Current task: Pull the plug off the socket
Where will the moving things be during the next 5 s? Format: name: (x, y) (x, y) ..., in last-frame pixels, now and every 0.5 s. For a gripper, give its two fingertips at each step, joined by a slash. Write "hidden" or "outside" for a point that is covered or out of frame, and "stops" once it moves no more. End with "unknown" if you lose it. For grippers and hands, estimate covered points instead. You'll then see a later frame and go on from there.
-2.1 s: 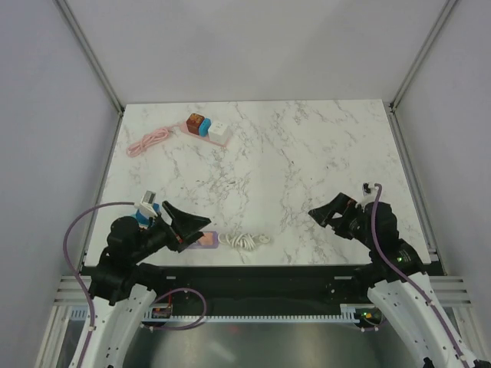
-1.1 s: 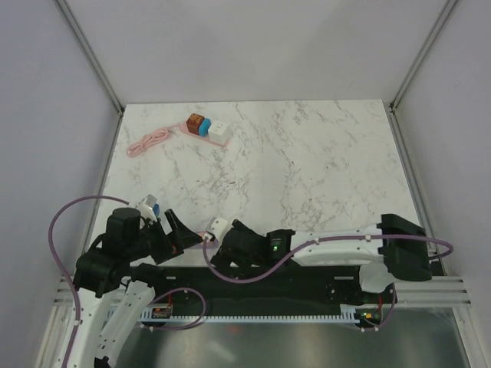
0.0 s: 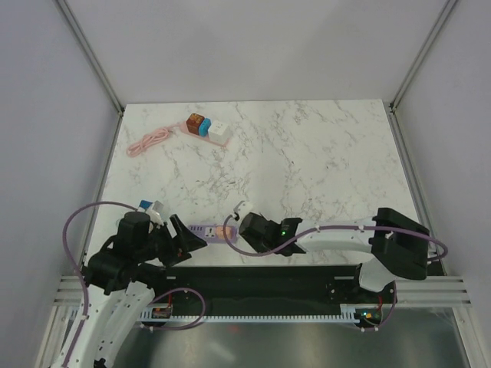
purple power strip: (213, 234) (233, 234) (238, 234) stops
small salmon plug: (223, 232) (245, 236) hidden hidden hidden hidden hidden hidden (314, 193) (356, 175) (352, 151)
robot's left gripper: (191, 254)/(205, 242) (203, 238)/(218, 224) (228, 227)/(228, 227) (233, 234)/(233, 234) (237, 231)/(237, 231) (240, 233)/(240, 233) (241, 234)/(241, 234) (242, 233)/(242, 233) (238, 232)/(238, 232) (236, 229)/(236, 229) (232, 236)/(232, 236)
robot's right gripper: (256, 244)/(264, 235) (278, 254)/(290, 244) (257, 253)/(272, 236) (244, 246)/(254, 231) (243, 241)/(250, 231) (244, 239)/(249, 232) (244, 238)/(249, 230) (241, 212)/(247, 205) (320, 186)/(328, 188) (358, 175)/(360, 182) (358, 146)/(359, 152)

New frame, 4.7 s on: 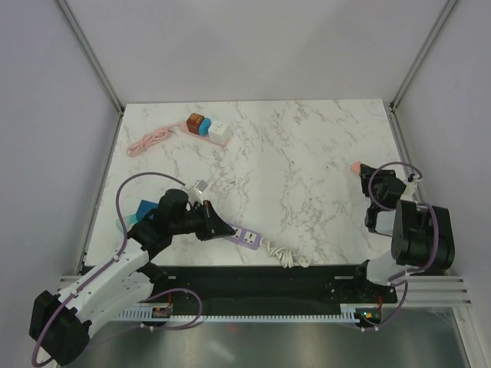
purple power strip: (239, 235) (239, 235) (239, 235) (239, 235) (239, 235) (239, 235) (239, 235) (240, 230) (251, 198) (261, 165) hidden
small salmon plug: (357, 168) (349, 142) (344, 141) (339, 146) stops
robot's left gripper: (234, 232)/(234, 232) (231, 237)/(231, 237) (230, 239)/(231, 238) (229, 239)/(229, 239) (228, 238)/(229, 238) (229, 236)/(230, 236) (221, 230)/(225, 228) (220, 231)/(224, 229) (220, 230)/(224, 228) (218, 229)/(222, 227) (211, 223)/(216, 222)
robot's right gripper: (362, 165)/(363, 171) (355, 140)/(355, 146) (349, 138)/(349, 145) (343, 136)/(346, 150) (343, 146)/(354, 165) (278, 184)/(300, 184) (251, 242)/(266, 226) (245, 247)/(260, 229) (251, 233)/(259, 225) (262, 180)/(275, 176) (286, 167)/(299, 164)

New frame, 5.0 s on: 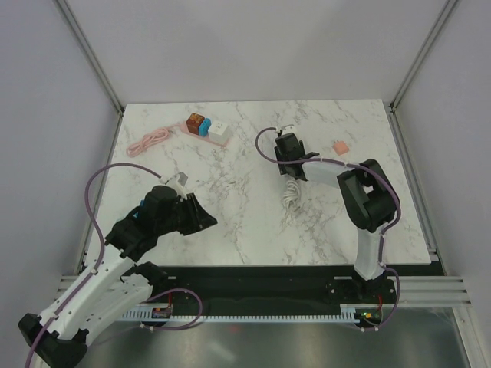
teal triangular socket: hidden hidden (137, 229) (137, 229) (137, 229) (137, 229) (135, 233) (133, 232) (140, 235) (146, 239) (146, 239)
blue cube plug: (147, 213) hidden hidden (147, 213) (147, 213) (147, 213) (144, 216) (146, 219) (156, 222) (162, 225) (162, 225)
peach cube plug: hidden hidden hidden (137, 235) (137, 235) (137, 235) (137, 239) (134, 241) (148, 245) (163, 248) (163, 248)
robot's left gripper: (211, 222)/(216, 221) (207, 221)/(215, 218) (193, 227)/(206, 222) (191, 199)/(206, 190) (165, 174)/(180, 160) (160, 166)/(177, 153) (154, 165)/(167, 152) (152, 169)/(166, 156) (154, 177)/(168, 164) (153, 192)/(166, 179) (135, 240)/(154, 216)
robot's right gripper: (287, 166)/(299, 163) (279, 158)/(301, 152) (258, 154)/(281, 146) (214, 198)/(231, 186) (173, 219)/(184, 208) (139, 211)/(149, 200) (139, 219)/(150, 207) (151, 214)/(155, 210) (172, 220)/(178, 215) (173, 212)/(189, 205) (193, 216)/(206, 212)

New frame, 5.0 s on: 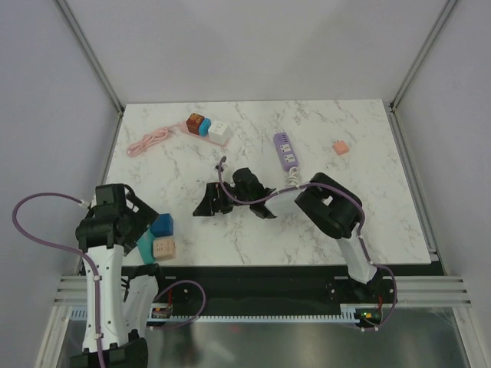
teal triangular socket: (146, 239) (146, 239) (151, 233) (161, 221) (173, 212) (177, 209) (177, 209) (177, 209) (178, 209) stops
blue cube plug: (162, 225) (162, 225) (169, 219) (178, 207) (185, 196) stops
peach cube plug: (163, 248) (163, 248) (169, 243) (179, 230) (191, 218) (195, 214) stops
robot's left gripper: (135, 242)/(154, 219) (135, 240)/(153, 218) (134, 240)/(149, 218) (153, 223)/(163, 207) (166, 217)/(180, 201) (165, 210)/(182, 197) (165, 215)/(182, 205) (171, 215)/(179, 210) (172, 215)/(180, 210) (173, 215)/(181, 210) (174, 219)/(182, 214)
robot's right gripper: (194, 214)/(207, 211) (195, 215)/(206, 209) (199, 216)/(209, 209) (199, 216)/(208, 210) (208, 217)/(220, 210) (220, 220)/(233, 212) (224, 222)/(237, 214) (220, 222)/(234, 215) (195, 216)/(210, 214) (192, 212)/(205, 212) (195, 213)/(205, 215)

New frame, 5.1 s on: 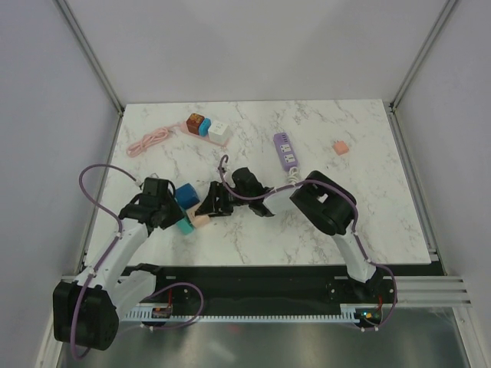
teal triangular socket: (181, 213) (197, 208) (214, 203) (206, 206) (206, 207) (208, 208) (209, 209) (210, 213) (220, 222) (225, 228) (227, 230)
blue cube plug: (186, 195) (206, 190) (222, 183) (211, 187) (211, 188) (212, 189) (213, 190) (215, 193) (226, 202) (233, 208) (236, 210)
peach cube plug: (199, 215) (215, 211) (230, 206) (222, 207) (223, 208) (224, 211) (232, 201) (319, 154) (342, 166) (346, 166) (348, 166)
robot's left gripper: (176, 220)/(184, 215) (192, 215)/(199, 211) (207, 211)/(212, 208) (199, 216)/(205, 211) (201, 215)/(206, 210) (202, 216)/(208, 211) (202, 217)/(207, 212) (203, 219)/(209, 215) (212, 228)/(217, 224) (216, 234)/(221, 231) (218, 236)/(223, 233)
robot's right gripper: (197, 214)/(206, 216) (213, 210)/(225, 209) (231, 205)/(243, 203) (257, 183)/(257, 183) (232, 196)/(246, 192) (217, 210)/(232, 207) (224, 205)/(236, 202) (308, 148)/(321, 154) (335, 161)/(346, 170) (341, 155)/(357, 168) (335, 147)/(357, 156)

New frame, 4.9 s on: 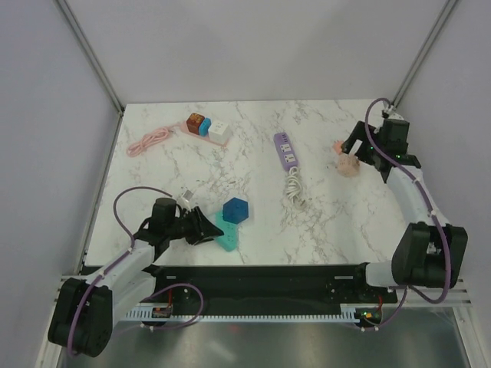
teal triangular socket: (226, 230) (228, 233) (228, 234) (227, 235) (226, 235) (226, 233) (228, 231) (231, 225) (232, 220) (230, 223) (232, 231)
blue cube plug: (236, 210) (238, 213) (237, 214) (236, 215) (235, 215) (236, 214) (239, 212) (244, 207) (242, 203) (259, 204) (312, 181)
robot's left gripper: (218, 236)/(222, 233) (220, 238)/(225, 235) (219, 239)/(224, 236) (218, 240)/(223, 237) (216, 240)/(223, 235) (214, 236)/(219, 232) (214, 232)/(221, 229) (218, 225)/(224, 223) (218, 227)/(225, 224) (219, 227)/(227, 224) (220, 233)/(227, 231)
robot's right gripper: (342, 147)/(364, 156) (245, 215)/(264, 213) (228, 215)/(249, 216) (229, 212)/(246, 212) (229, 211)/(244, 212) (230, 212)/(245, 213) (236, 210)/(251, 211) (243, 205)/(256, 206) (235, 204)/(251, 201) (253, 205)/(267, 204) (308, 179)/(322, 183)

